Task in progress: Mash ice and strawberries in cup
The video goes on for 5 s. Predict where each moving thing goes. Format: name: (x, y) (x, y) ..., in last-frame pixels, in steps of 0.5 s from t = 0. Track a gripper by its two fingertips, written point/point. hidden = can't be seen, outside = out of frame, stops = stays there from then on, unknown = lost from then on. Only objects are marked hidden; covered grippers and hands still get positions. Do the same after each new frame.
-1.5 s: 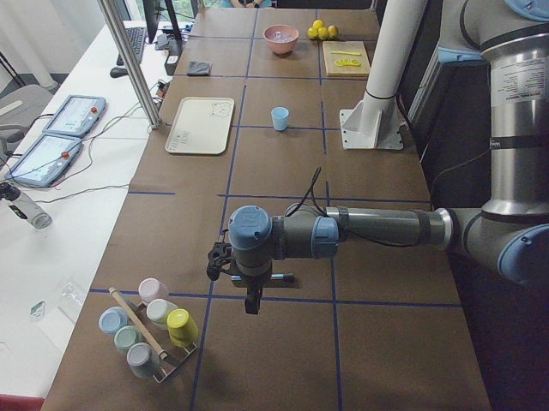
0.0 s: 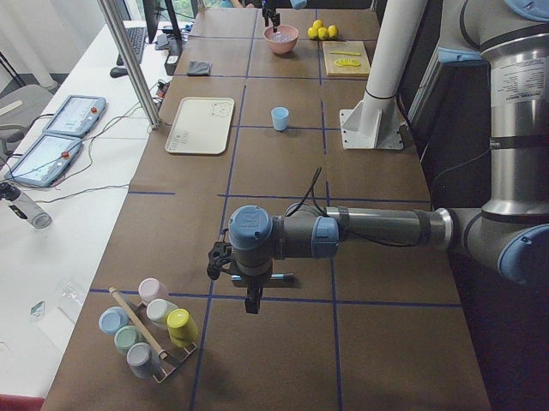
ice cube: (280, 38) (280, 38) (280, 38) (280, 38) (278, 37) (273, 35) (267, 33) (265, 42) (271, 72) (277, 101) hidden
robot's right gripper: (276, 37)/(269, 31) (280, 41)/(272, 37) (281, 43)/(275, 39) (283, 45)/(278, 42) (282, 45)/(279, 44) (280, 41)/(277, 40) (270, 32)/(268, 30) (265, 46)/(264, 44) (273, 75)/(273, 72) (278, 102)/(279, 98) (283, 114)/(283, 110)

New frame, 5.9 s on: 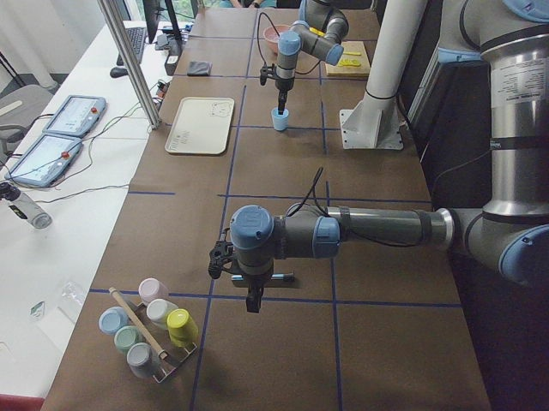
robot's right gripper: (282, 117)/(283, 105) (268, 94)/(270, 83) (262, 56)/(261, 47) (269, 31)/(265, 24) (279, 29)/(277, 22) (276, 30)/(279, 23) (276, 38)/(281, 32) (282, 42)/(286, 36) (283, 43)/(286, 38) stops

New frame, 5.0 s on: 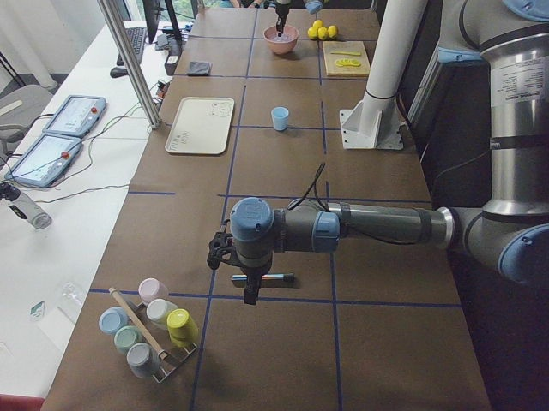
ice cube: (280, 37) (272, 38) (264, 39) (262, 48) (261, 58) (259, 58) (258, 53) (263, 61) (272, 77) (276, 90) (279, 103)
robot's left gripper: (254, 298)/(261, 267) (255, 298)/(262, 267) (255, 297)/(263, 267) (251, 294)/(260, 264) (250, 292)/(259, 262) (261, 291)/(268, 261) (263, 290)/(270, 260) (269, 289)/(276, 259) stops
robot's right gripper: (282, 43)/(284, 40) (276, 39)/(277, 37) (265, 48)/(264, 45) (265, 67)/(263, 64) (263, 69)/(262, 66) (263, 70)/(262, 67) (260, 55)/(259, 52) (262, 61)/(261, 58) (272, 76)/(271, 73) (277, 98)/(277, 94) (282, 111)/(281, 107)

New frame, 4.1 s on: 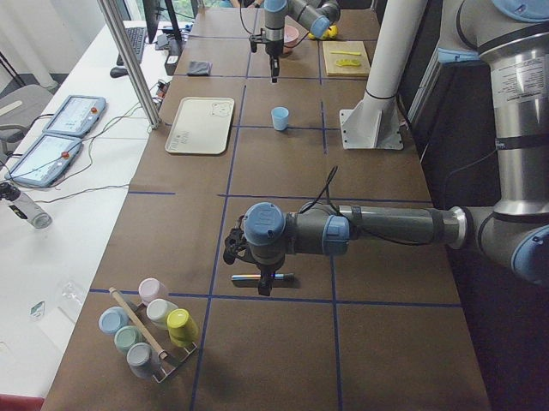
ice cube: (274, 81) (277, 94) (280, 107) hidden hidden hidden hidden hidden hidden hidden hidden
robot's right gripper: (275, 81)/(274, 78) (279, 103)/(278, 99) (282, 113)/(281, 108) (283, 116)/(282, 108) (273, 104)/(273, 92) (264, 74)/(265, 63) (260, 53)/(259, 42) (268, 38)/(265, 30) (280, 36)/(275, 29) (284, 39)/(279, 32) (286, 43)/(281, 37)

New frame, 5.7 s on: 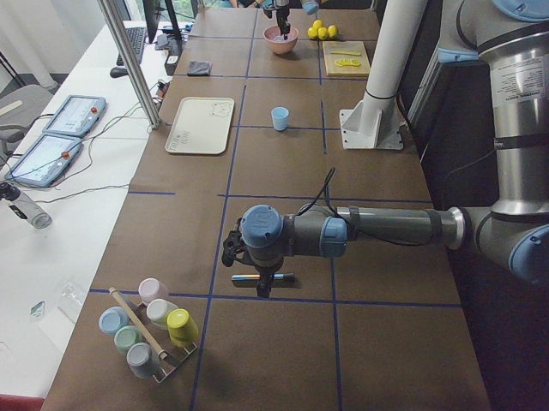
ice cube: (286, 38) (280, 29) (275, 22) (266, 28) (259, 34) (265, 35) (269, 43) (273, 61) (277, 73) (281, 81) (283, 89)
robot's right gripper: (288, 45)/(284, 42) (289, 44)/(287, 43) (280, 32)/(278, 30) (259, 19)/(258, 17) (260, 39)/(259, 37) (268, 44)/(267, 42) (267, 44)/(266, 42) (270, 65)/(269, 63) (276, 76)/(276, 74) (276, 81)/(276, 78) (286, 93)/(285, 90)

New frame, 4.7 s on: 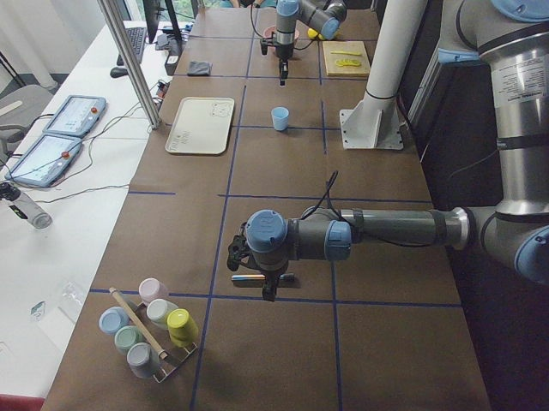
robot's left gripper: (273, 293)/(279, 263) (273, 293)/(280, 263) (274, 294)/(280, 263) (274, 294)/(280, 263) (273, 294)/(280, 263) (273, 293)/(280, 263) (271, 290)/(278, 260) (267, 287)/(274, 257) (252, 276)/(262, 247) (233, 248)/(243, 221) (247, 230)/(254, 207)
robot's right gripper: (281, 86)/(280, 84) (285, 96)/(284, 93) (283, 106)/(283, 103) (282, 113)/(281, 110) (283, 116)/(282, 108) (275, 110)/(274, 99) (252, 79)/(251, 69) (252, 37)/(248, 30) (272, 16)/(268, 10) (281, 13)/(278, 7) (280, 13)/(278, 6)

